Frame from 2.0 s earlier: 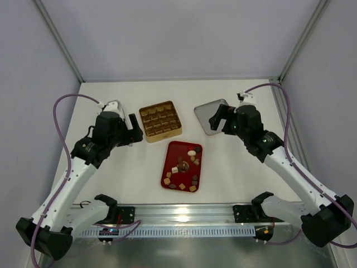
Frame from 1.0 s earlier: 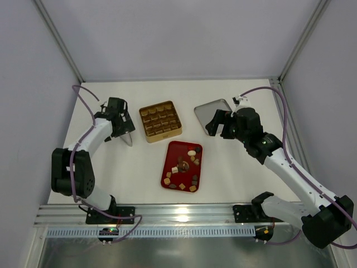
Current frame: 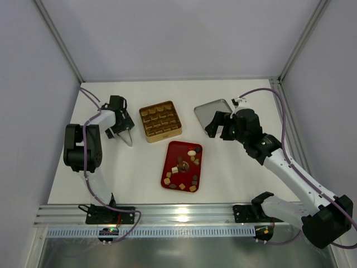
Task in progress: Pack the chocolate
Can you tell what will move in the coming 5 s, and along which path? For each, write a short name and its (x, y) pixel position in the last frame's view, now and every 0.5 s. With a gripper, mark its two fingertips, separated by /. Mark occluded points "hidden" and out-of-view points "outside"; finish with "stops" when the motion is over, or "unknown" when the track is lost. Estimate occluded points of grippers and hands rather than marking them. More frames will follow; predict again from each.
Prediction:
metal tongs: (120, 123) (120, 123) (120, 124) (121, 126) (119, 121) (121, 123) (125, 127) (139, 138) (157, 153) (166, 158) (168, 161)
robot's left gripper: (114, 137)/(129, 129) (116, 136)/(129, 129) (117, 136)/(128, 130) (119, 137)/(129, 133) (113, 131)/(124, 126) (115, 130)/(126, 127) (118, 135)/(129, 132) (132, 143)/(142, 143) (147, 158)/(156, 160) (157, 161)/(166, 164) (160, 164)/(169, 167)

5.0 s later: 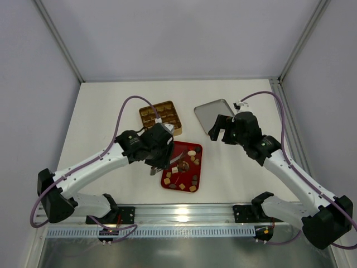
metal tongs: (168, 161) (169, 163) (168, 163) (168, 165) (168, 164) (167, 161) (166, 147) (163, 119) (164, 109) stops
brown rectangular chocolate: (180, 160) (179, 159) (179, 158) (178, 157) (178, 155) (177, 152) hidden hidden hidden hidden hidden
robot's left gripper: (160, 164)/(169, 167) (160, 167)/(169, 169) (161, 168)/(169, 170) (162, 168)/(169, 170) (163, 168)/(169, 170) (164, 164)/(169, 165) (163, 152)/(168, 153) (156, 124)/(161, 124) (161, 113)/(166, 114) stops

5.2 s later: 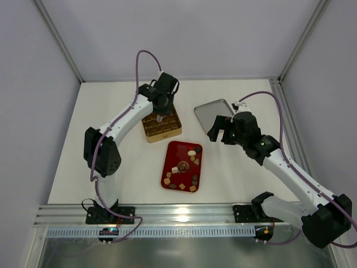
metal tongs: (165, 108) (168, 124) (170, 149) (170, 169) (170, 171) (171, 172) (173, 170) (174, 170) (174, 169) (175, 166) (174, 156)
robot's left gripper: (160, 112)/(167, 113) (159, 122)/(165, 123) (164, 154)/(171, 156) (162, 172)/(169, 176) (165, 174)/(171, 178) (166, 174)/(172, 178) (168, 172)/(174, 176) (170, 172)/(175, 176) (170, 172)/(174, 175) (171, 169)/(175, 172) (171, 158)/(175, 161)

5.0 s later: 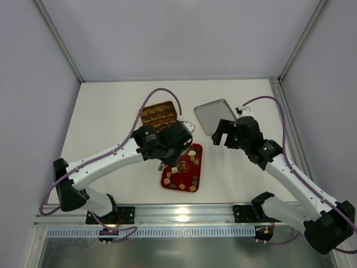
metal tongs: (174, 157) (160, 120) (159, 106) (160, 107) (160, 110) (160, 109) (160, 110) (162, 124) (167, 149) (171, 168) (172, 169)
robot's left gripper: (171, 158)/(175, 161) (156, 122)/(161, 123) (156, 111)/(160, 111) (155, 111)/(160, 112) (154, 117)/(158, 118) (153, 114)/(160, 116) (154, 112)/(160, 114) (158, 130)/(165, 132) (164, 162)/(170, 165) (164, 171)/(171, 175) (163, 174)/(171, 178)

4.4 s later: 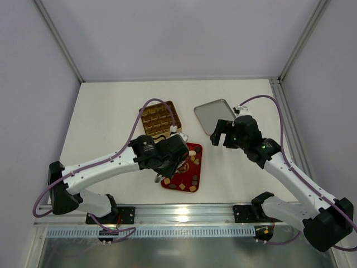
metal tongs: (171, 167) (172, 169) (172, 171) (172, 172) (171, 173) (171, 169) (169, 155) (158, 131) (149, 112) stops
robot's left gripper: (165, 170)/(172, 174) (163, 174)/(170, 178) (166, 175)/(174, 179) (167, 176)/(174, 179) (168, 176)/(173, 179) (168, 172)/(173, 174) (166, 158)/(171, 160) (152, 125)/(157, 126) (146, 117)/(151, 117) stops

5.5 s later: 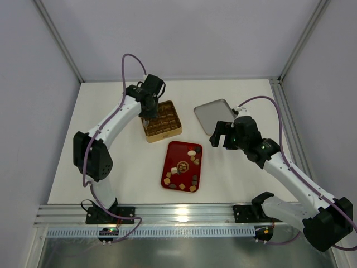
metal tongs: (150, 112) (149, 111) (149, 111) (156, 127) (163, 142) (161, 164) (160, 173) (161, 175) (162, 175) (162, 175) (162, 171)
robot's left gripper: (147, 118)/(151, 118) (146, 118)/(150, 118) (145, 118)/(151, 118) (147, 115)/(153, 116) (157, 143)/(163, 145) (156, 167)/(163, 170) (152, 177)/(160, 180) (153, 178)/(161, 182) (153, 178)/(161, 182) (156, 177)/(162, 180) (157, 176)/(161, 179)

